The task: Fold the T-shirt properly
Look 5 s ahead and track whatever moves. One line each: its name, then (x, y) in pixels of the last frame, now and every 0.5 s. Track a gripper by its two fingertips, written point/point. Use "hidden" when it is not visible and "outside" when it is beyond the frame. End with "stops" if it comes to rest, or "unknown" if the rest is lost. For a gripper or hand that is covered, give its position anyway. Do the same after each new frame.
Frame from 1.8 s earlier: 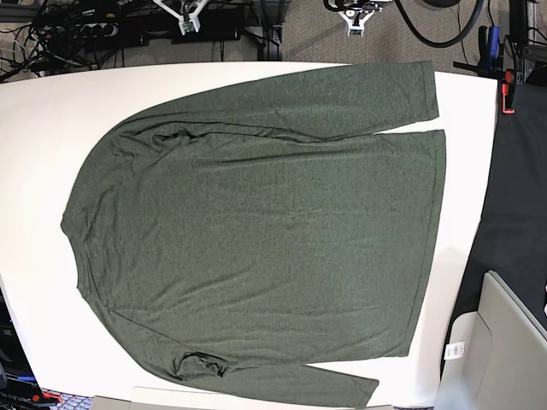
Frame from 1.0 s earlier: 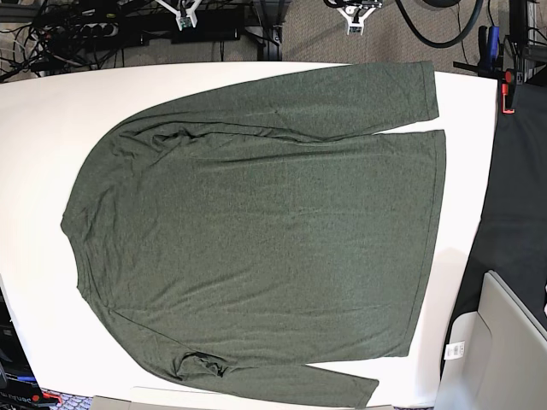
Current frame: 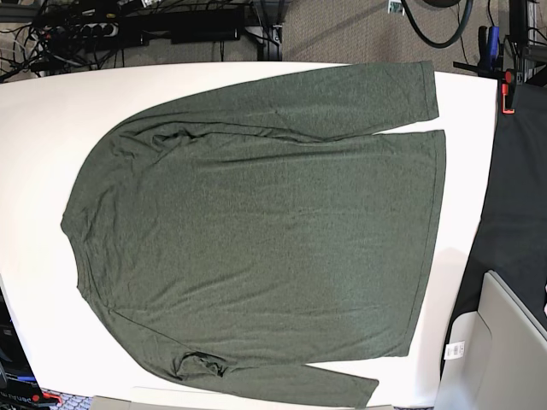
robot's left gripper: outside (411, 3)/(410, 3) (428, 49)/(427, 49) (434, 69)/(419, 67) (431, 91)/(408, 91) (438, 88)/(417, 90) (404, 87)/(385, 86) (396, 89)/(395, 89) (416, 105)/(415, 105) stops
robot's right gripper: outside (123, 5)/(122, 5) (90, 44)/(88, 44) (91, 64)/(77, 69) (57, 89)/(43, 92) (63, 94)/(49, 97) (30, 103)/(17, 103) (53, 101)/(40, 103) (59, 112)/(46, 114) (95, 120)/(83, 119) (119, 147)/(109, 145)

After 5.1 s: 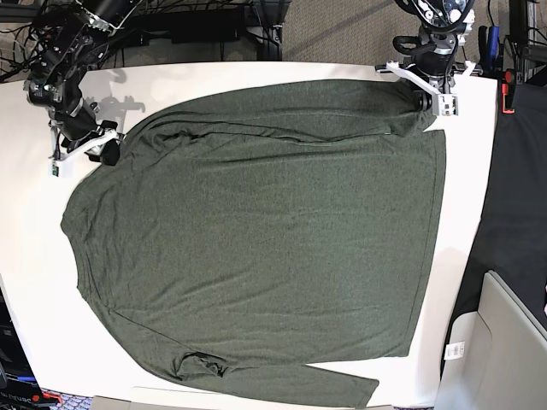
dark green long-sleeved T-shirt: (262, 232) (263, 233) (262, 229) (259, 222) (236, 218) (234, 218) (236, 215) (236, 214) (236, 214) (236, 213) (237, 209)
robot's left gripper: (420, 105)/(418, 105) (420, 105)/(418, 105) (419, 105)/(418, 105) (428, 102)/(427, 102) (434, 157)/(433, 157) (425, 151)/(421, 151) (429, 112)/(409, 113) (437, 117)/(416, 120) (418, 112)/(397, 117) (399, 119)/(397, 120) (424, 108)/(422, 109)
robot's right gripper: (119, 151)/(109, 148) (123, 158)/(111, 154) (129, 161)/(127, 161) (115, 113)/(114, 113) (89, 124)/(88, 124) (84, 124)/(83, 124) (86, 125)/(85, 124) (86, 125)/(85, 125) (88, 125)/(86, 125) (90, 124)/(89, 124) (94, 112)/(92, 111)

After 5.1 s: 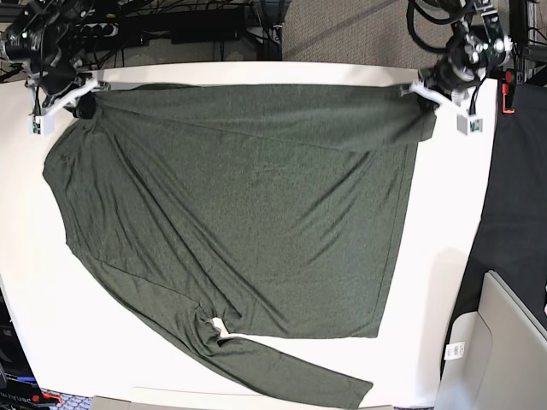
dark green long-sleeved T-shirt: (237, 208) (238, 205) (236, 205) (235, 207) (235, 207) (235, 207) (235, 207) (233, 205) (240, 212) (238, 237) (237, 248)
robot's left gripper: (425, 101)/(424, 102) (416, 110)/(415, 111) (402, 139)/(401, 139) (402, 147)/(396, 149) (414, 104)/(395, 108) (411, 101)/(393, 106) (395, 102)/(381, 106) (382, 99)/(381, 99) (413, 104)/(411, 105) (419, 174)/(417, 174) (405, 202)/(404, 203)
robot's right gripper: (92, 108)/(90, 108) (85, 119)/(84, 119) (86, 120)/(85, 120) (88, 119)/(86, 119) (89, 120)/(87, 120) (91, 119)/(89, 119) (91, 119)/(89, 119) (89, 116)/(87, 116) (70, 137)/(69, 137) (73, 175)/(72, 175) (89, 200)/(88, 200)

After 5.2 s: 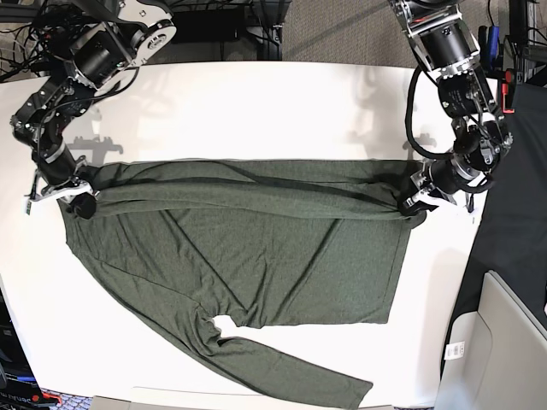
dark green long-sleeved T-shirt: (238, 249) (237, 248) (236, 248) (236, 248) (236, 248) (236, 248) (237, 236) (238, 222) (238, 200) (238, 191) (238, 191)
robot's left gripper: (404, 209)/(403, 210) (417, 196)/(405, 205) (417, 163)/(403, 170) (402, 163)/(390, 172) (390, 171)/(389, 172) (390, 171)/(389, 171) (390, 165)/(390, 165) (406, 138)/(405, 139) (410, 97)/(409, 97) (410, 91)/(409, 91) (442, 79)/(433, 83)
robot's right gripper: (95, 212)/(93, 211) (89, 196)/(83, 192) (78, 157)/(70, 151) (74, 153)/(67, 146) (75, 158)/(67, 151) (76, 176)/(67, 169) (79, 174)/(77, 173) (69, 132)/(68, 132) (67, 100)/(66, 100) (68, 96)/(66, 94) (61, 85)/(51, 79)

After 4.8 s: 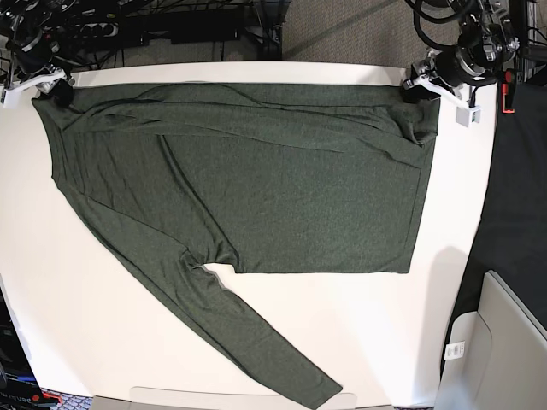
robot's left gripper: (415, 90)/(408, 93) (455, 96)/(446, 100) (430, 215)/(421, 218) (394, 242)/(384, 245) (408, 261)/(392, 266) (413, 262)/(394, 268) (419, 252)/(399, 260) (397, 250)/(378, 253) (389, 250)/(387, 250) (388, 238)/(387, 238) (389, 238)/(387, 238)
robot's right gripper: (71, 97)/(61, 92) (47, 70)/(38, 64) (21, 175)/(5, 173) (82, 262)/(66, 264) (108, 276)/(91, 278) (108, 274)/(92, 276) (109, 274)/(93, 276) (109, 275)/(93, 277) (113, 273)/(97, 275) (119, 248)/(104, 251) (114, 247)/(99, 250)

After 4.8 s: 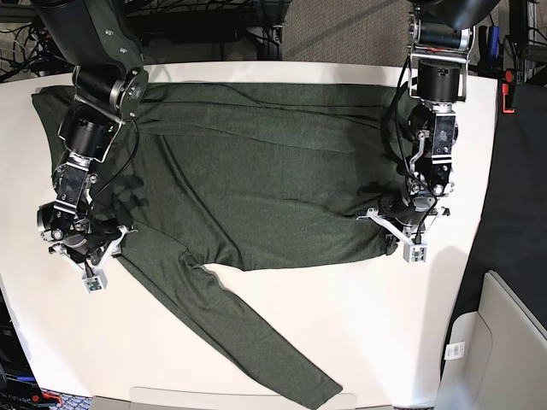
dark green long-sleeved T-shirt: (236, 189) (236, 189) (237, 189) (235, 182) (234, 176) (234, 174) (235, 174) (235, 174) (234, 169) (228, 162) (224, 156)
robot's left gripper: (389, 238)/(387, 238) (389, 238)/(387, 238) (389, 238)/(387, 238) (410, 233)/(409, 233) (419, 225)/(417, 225) (416, 213)/(414, 213) (415, 213)/(413, 213) (415, 213)/(414, 213) (417, 213)/(415, 213) (415, 201)/(413, 201) (426, 194)/(424, 194)
robot's right gripper: (119, 247)/(104, 251) (124, 244)/(109, 247) (125, 241)/(124, 241) (102, 214)/(101, 214) (63, 188)/(62, 188) (83, 220)/(63, 222) (132, 237)/(113, 238) (137, 230)/(136, 230) (124, 212)/(122, 213) (89, 186)/(88, 186) (83, 176)/(82, 176)

